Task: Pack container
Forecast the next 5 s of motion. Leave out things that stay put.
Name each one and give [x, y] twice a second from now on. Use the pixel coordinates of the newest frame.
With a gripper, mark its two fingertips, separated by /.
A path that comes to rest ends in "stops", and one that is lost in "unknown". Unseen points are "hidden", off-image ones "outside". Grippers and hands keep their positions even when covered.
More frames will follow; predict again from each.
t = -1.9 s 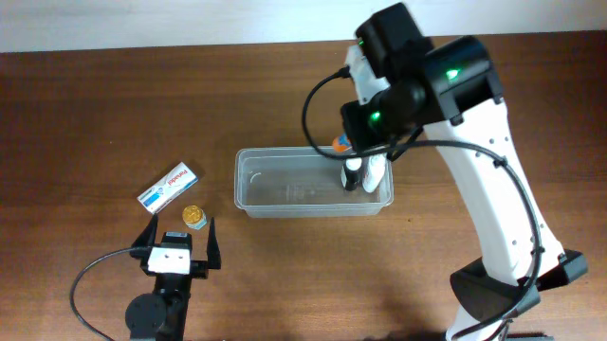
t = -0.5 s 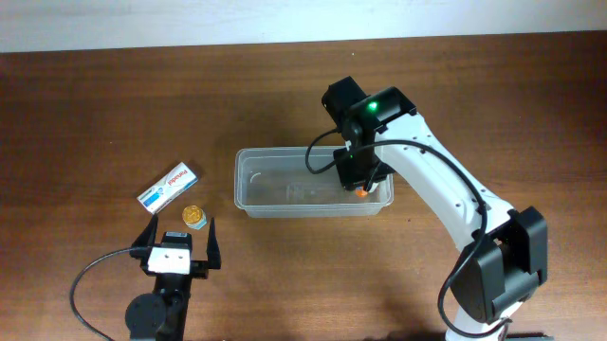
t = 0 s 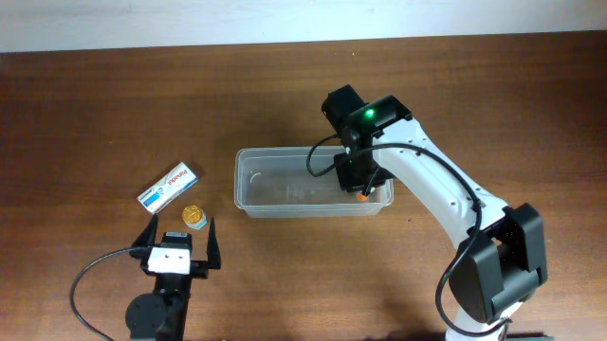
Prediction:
robot's left gripper: [159, 215]/[211, 219] [159, 215]/[211, 219] [159, 215]/[211, 219] [159, 215]/[211, 219] [159, 215]/[211, 219] [159, 215]/[211, 219] [140, 205]/[199, 208] [85, 157]/[155, 160] [129, 125]/[182, 134] [137, 149]/[181, 161] [143, 180]/[181, 194]
robot's right gripper: [360, 185]/[365, 184] [361, 191]/[367, 190] [355, 192]/[373, 189] [349, 174]/[381, 169] [408, 115]/[463, 121] [519, 118]/[571, 145] [539, 123]/[590, 153] stops

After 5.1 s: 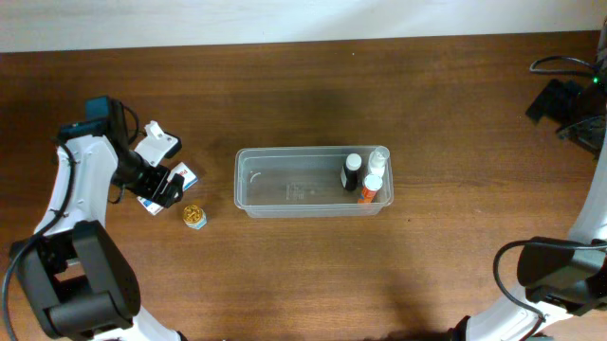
white Panadol box: [168, 188] [168, 188] [168, 188] [166, 188] [164, 189] [165, 180] [168, 160] [212, 154] [274, 171] [292, 184] [291, 189]
robot's left gripper: [145, 181]/[181, 197] [144, 168]/[180, 187] [150, 182]/[185, 198] [151, 190]/[184, 190] [155, 194]/[180, 188] [158, 192]/[176, 187] [156, 172]/[173, 168] [201, 147]/[219, 149] [283, 167]/[293, 180] [291, 172]/[295, 188] [290, 180]/[293, 196]

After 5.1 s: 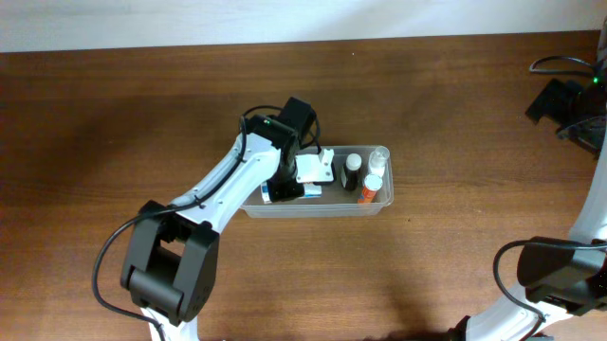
robot's left gripper: [291, 181]/[294, 197] [296, 185]/[298, 201] [298, 185]/[299, 202] [298, 191]/[300, 207] [298, 186]/[300, 211] [299, 165]/[304, 193] [269, 129]/[297, 173] [179, 151]/[231, 160] [165, 214]/[210, 203] [179, 234]/[220, 221] [185, 225]/[205, 219]

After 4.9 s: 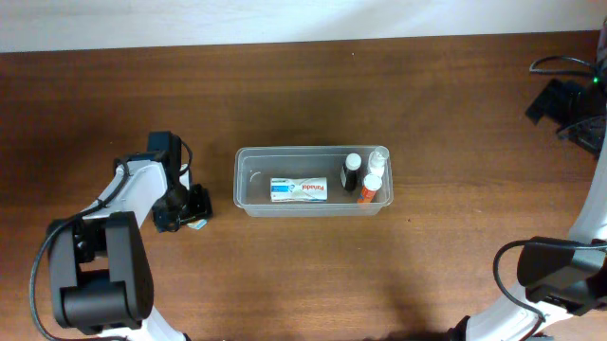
small jar with gold lid: [194, 217] [207, 190] [221, 164] [244, 165] hidden hidden hidden hidden [267, 189] stops
robot's left gripper: [182, 227]/[210, 218] [189, 223]/[205, 218] [190, 164]/[207, 161] [253, 161]/[271, 164] [256, 181]/[273, 182] [253, 181]/[269, 182] [253, 185]/[269, 185] [256, 184]/[272, 184] [259, 185]/[278, 185] [259, 184]/[278, 184] [257, 160]/[285, 162]

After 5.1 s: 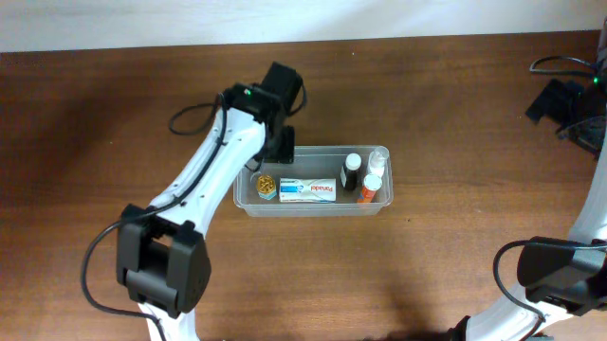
robot's left gripper: [256, 154]/[284, 155] [198, 163]/[258, 164] [167, 187]/[232, 187] [172, 174]/[225, 166] [146, 218]/[194, 203] [156, 225]/[200, 214] [151, 222]/[196, 213] stops
robot's right gripper: [538, 122]/[589, 153] [538, 122]/[589, 153] [538, 122]/[589, 153] [538, 122]/[589, 153] [538, 122]/[589, 153] [538, 122]/[589, 153] [538, 122]/[589, 153] [538, 122]/[589, 153] [538, 122]/[589, 153] [555, 118]/outside [589, 149]/outside

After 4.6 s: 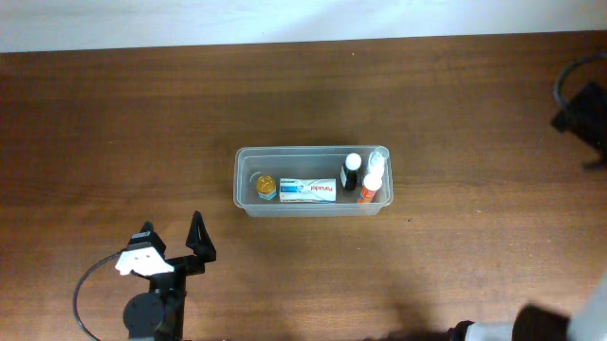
robot's right gripper: [568, 118]/outside [593, 147]/outside [521, 158]/[584, 174] [463, 173]/[513, 176] [446, 193]/[493, 196] [426, 208]/[474, 205] [422, 210]/[469, 206] stops

